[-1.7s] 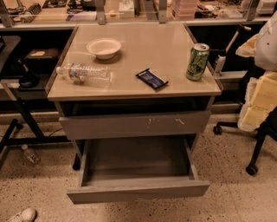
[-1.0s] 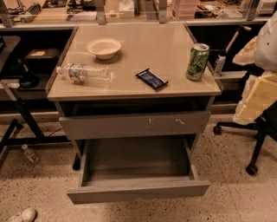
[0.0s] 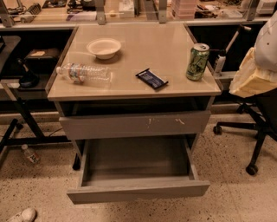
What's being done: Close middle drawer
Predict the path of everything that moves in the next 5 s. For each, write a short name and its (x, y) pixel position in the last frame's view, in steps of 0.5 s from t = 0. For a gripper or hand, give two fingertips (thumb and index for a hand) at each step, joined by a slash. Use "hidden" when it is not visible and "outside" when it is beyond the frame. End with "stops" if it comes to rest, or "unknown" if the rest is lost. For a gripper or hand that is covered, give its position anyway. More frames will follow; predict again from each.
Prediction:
robot gripper: (233, 94)/(231, 89) (233, 94)/(231, 89) (234, 104)/(232, 98) (225, 146)/(222, 140) (219, 176)/(216, 169) (216, 191)/(213, 184) (208, 193)/(206, 187) (200, 196)/(198, 190) (196, 197)/(195, 192) (190, 200)/(189, 194) (184, 202)/(184, 197)
human hand: outside outside outside (2, 172)/(8, 168) outside (1, 175)/(3, 172) outside outside outside outside outside

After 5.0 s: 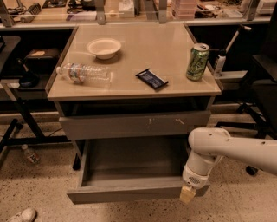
gray wooden drawer: (138, 169) (137, 168) (137, 167) (137, 166) (137, 166) (137, 165) (137, 161) (137, 158) stops
robot gripper: (184, 202)/(184, 197) (184, 199)/(184, 195) (185, 197)/(185, 193) (185, 196)/(185, 191) (184, 200)/(186, 186) (182, 204)/(187, 178) (181, 205)/(187, 172) (181, 204)/(187, 173) (184, 198)/(186, 183) (184, 191)/(184, 187) (180, 183)/(180, 179)

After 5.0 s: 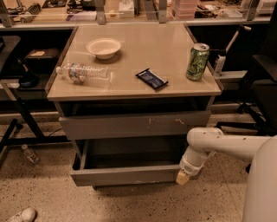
gray wooden drawer: (137, 158) (136, 156) (136, 155) (136, 155) (136, 154) (136, 149) stops
robot gripper: (180, 183)/(180, 179) (177, 179)/(177, 175) (176, 179)/(177, 171) (175, 182)/(178, 168) (174, 184)/(179, 165) (171, 189)/(180, 155) (172, 186)/(179, 161) (174, 182)/(178, 168) (177, 178)/(177, 174) (175, 170)/(175, 166) (175, 167)/(175, 164)

